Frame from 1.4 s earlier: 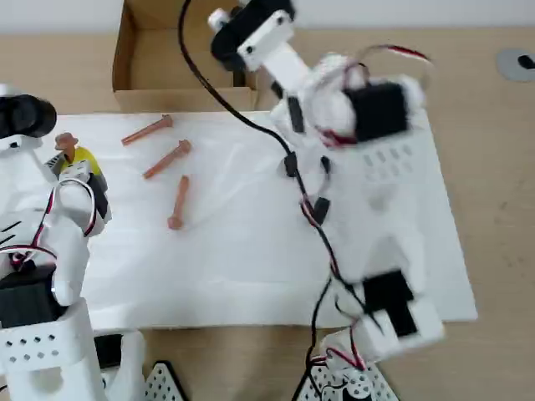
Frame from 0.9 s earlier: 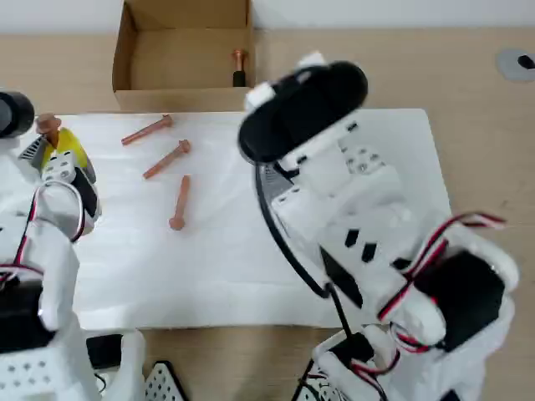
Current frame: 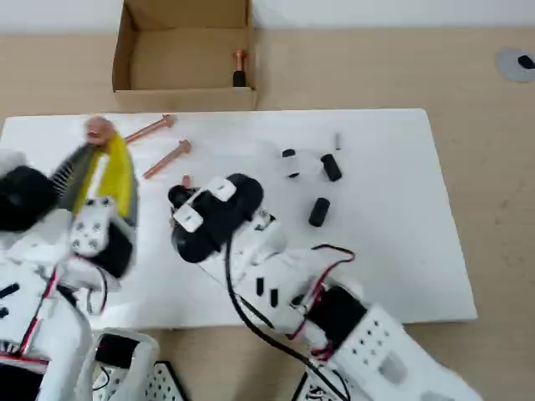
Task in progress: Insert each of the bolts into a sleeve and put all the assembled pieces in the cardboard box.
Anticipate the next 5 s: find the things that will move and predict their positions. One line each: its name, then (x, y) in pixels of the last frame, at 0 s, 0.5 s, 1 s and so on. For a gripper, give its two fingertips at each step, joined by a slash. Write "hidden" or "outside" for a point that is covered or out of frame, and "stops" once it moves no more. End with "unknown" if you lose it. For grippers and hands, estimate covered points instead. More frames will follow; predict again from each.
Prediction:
copper bolt: (102, 140) (118, 142) (134, 144) (150, 146) (151, 143) (153, 140) (157, 143) (164, 155) (172, 167) (179, 167) (187, 146)
left gripper: (92, 144)/(116, 132) (107, 144)/(132, 134) (121, 145)/(147, 136) (136, 145)/(162, 138) (138, 141)/(162, 133) (139, 136)/(163, 129) (143, 139)/(167, 131) (151, 152)/(175, 143) (158, 164)/(184, 156) (142, 171)/(174, 160) (90, 168)/(135, 154)
right gripper: (174, 205)/(191, 191) (175, 202)/(191, 188) (176, 199)/(192, 185) (176, 195)/(193, 181) (176, 195)/(193, 181) (176, 195)/(193, 181) (177, 196)/(194, 182) (179, 197)/(195, 182) (180, 198)/(197, 183) (183, 189)/(200, 175) (187, 168)/(203, 155)

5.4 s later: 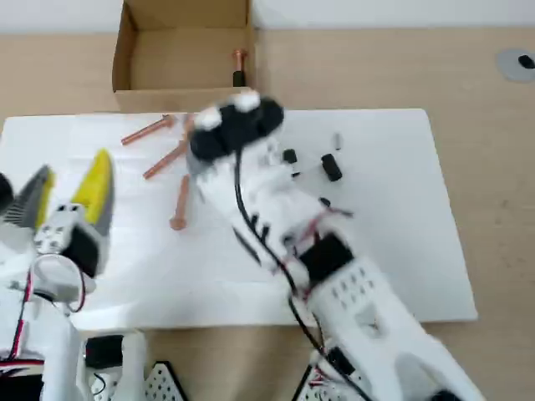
copper bolt: (192, 130) hidden hidden hidden hidden (228, 66) stops
copper bolt: (148, 130) (148, 130) (148, 130) (148, 130) (148, 130) (148, 130) (148, 130) (150, 130) hidden (144, 127) (128, 119)
left gripper: (48, 165)/(104, 150) (52, 169)/(104, 151) (57, 172)/(104, 152) (61, 163)/(104, 145) (64, 138)/(103, 125) (77, 119)/(112, 114) (122, 123)/(151, 133) (142, 115)/(165, 134) (150, 116)/(168, 129) (150, 114)/(162, 121) (134, 103)/(146, 109)
right gripper: (190, 150)/(206, 138) (202, 124)/(219, 114) (215, 97)/(231, 90) (225, 81)/(243, 76) (231, 82)/(254, 74) (238, 83)/(264, 74) (242, 84)/(269, 75) (244, 84)/(270, 75) (250, 84)/(277, 76) (256, 84)/(283, 76) (256, 84)/(283, 76)

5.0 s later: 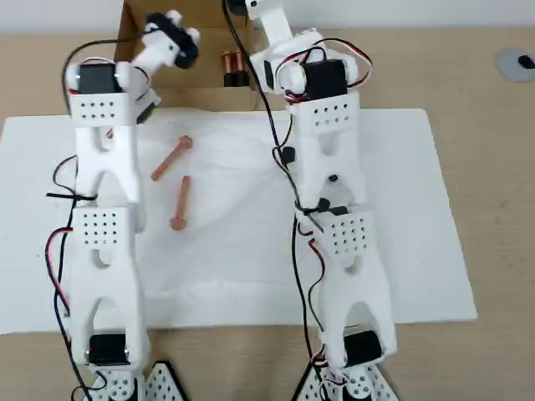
copper bolt: (128, 119) (71, 103) (65, 151) (65, 154) (64, 151) (63, 150) (63, 150) (63, 150) (63, 150) (64, 153) (67, 160)
copper bolt: (172, 157) (172, 157) (172, 157) (172, 157) (172, 157) (172, 157) (172, 157) (172, 157) (169, 153) (161, 149) (153, 147)
copper bolt: (181, 204) (181, 204) (181, 204) (181, 204) (181, 204) (181, 204) (181, 204) (181, 204) (160, 192) (138, 179) (137, 178)
black sleeve: (331, 167) (331, 167) hidden hidden hidden hidden hidden hidden hidden hidden (304, 170)
thin white sheet: (200, 200) (200, 200) (200, 200) (200, 200) (200, 200) (200, 200) (200, 200) (200, 200) (194, 195) (191, 198) (193, 209)
left gripper: (134, 103)/(146, 109) (68, 87)/(81, 89) (60, 131)/(75, 129) (58, 149)/(75, 146) (57, 151)/(74, 148) (57, 151)/(74, 148) (57, 151)/(74, 148) (57, 151)/(74, 148) (57, 151)/(74, 148) (58, 153)/(75, 150) (61, 161)/(78, 158)
right gripper: (256, 84)/(283, 76) (256, 89)/(284, 82) (251, 122)/(286, 113) (261, 149)/(297, 140) (265, 158)/(300, 149) (267, 164)/(302, 154) (272, 165)/(301, 156) (276, 164)/(296, 158) (258, 135)/(274, 129) (228, 129)/(247, 119) (214, 194)/(244, 175)

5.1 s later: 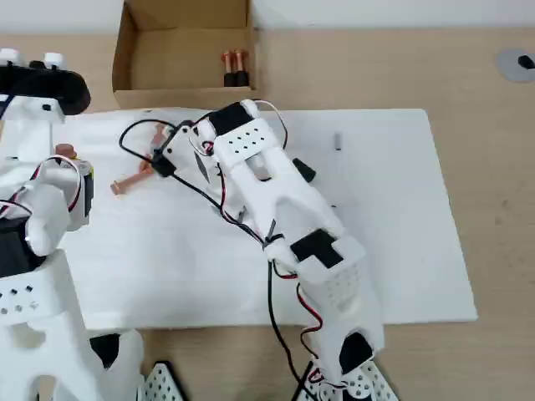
copper bolt: (137, 178) (137, 178) (137, 178) (137, 178) (137, 178) (137, 178) (137, 178) (137, 178) (137, 178) (137, 178) (147, 183)
black sleeve: hidden (237, 219) (241, 217) (242, 217) (242, 216) (243, 216) (245, 213) (245, 213) (246, 212) (247, 211) hidden
right gripper: (216, 209)/(248, 188) (225, 210)/(253, 190) (223, 200)/(252, 181) (225, 207)/(254, 188) (226, 214)/(255, 195) (227, 221)/(257, 202) (228, 216)/(256, 197) (229, 216)/(253, 199) (231, 214)/(250, 200) (234, 211)/(250, 200) (239, 181)/(255, 171)

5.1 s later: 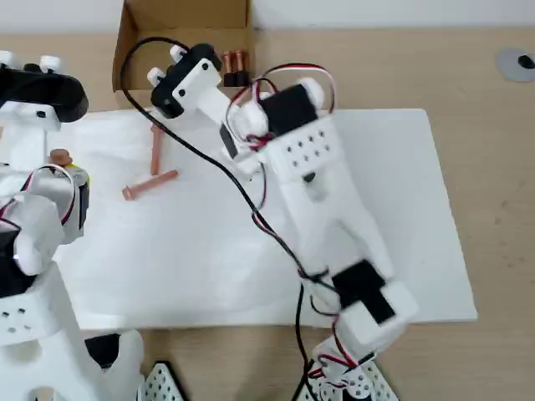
copper bolt: (64, 169) (70, 171) (90, 160) (111, 149) (127, 146) (138, 150) (149, 154) (158, 156) (167, 158) (171, 163) (171, 167)
copper bolt: (150, 185) (156, 195) (157, 195) (157, 195) (157, 195) (157, 195) (157, 195) hidden hidden hidden hidden
black sleeve: hidden hidden hidden hidden (179, 202) (183, 198) (187, 193) stops
left gripper: (57, 168)/(73, 165) (60, 169)/(77, 165) (72, 154)/(92, 148) (84, 138)/(107, 130) (95, 132)/(119, 123) (106, 136)/(129, 127) (117, 140)/(140, 131) (128, 142)/(151, 134) (138, 144)/(162, 137) (144, 148)/(167, 143) (147, 152)/(170, 147)
right gripper: (241, 173)/(256, 163) (242, 205)/(258, 194) (214, 208)/(229, 196) (185, 211)/(201, 197) (171, 211)/(188, 196) (175, 206)/(192, 191) (179, 201)/(196, 186) stops

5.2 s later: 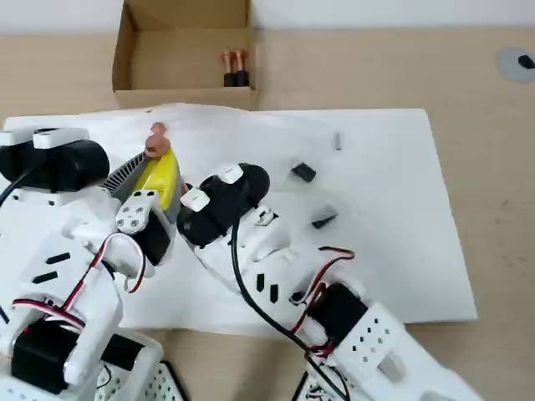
copper bolt: (171, 167) (170, 167) (172, 167) (175, 165) (175, 166) (172, 170) (177, 178) (194, 179) hidden hidden hidden
left gripper: (148, 153)/(171, 148) (157, 163)/(196, 160) (153, 158)/(177, 159) (154, 155)/(172, 155) (156, 156)/(183, 153) (153, 156)/(181, 147) (145, 159)/(177, 150) (116, 162)/(150, 159) (72, 163)/(98, 153) (75, 173)/(103, 163) (79, 178)/(106, 169)
right gripper: (179, 202)/(196, 187) (180, 201)/(196, 186) (179, 201)/(196, 186) (179, 201)/(196, 186) (180, 201)/(196, 186) (179, 202)/(196, 187) (179, 202)/(196, 187) (184, 190)/(200, 175) (200, 121)/(216, 111) (213, 67)/(229, 60) (217, 80)/(233, 74)

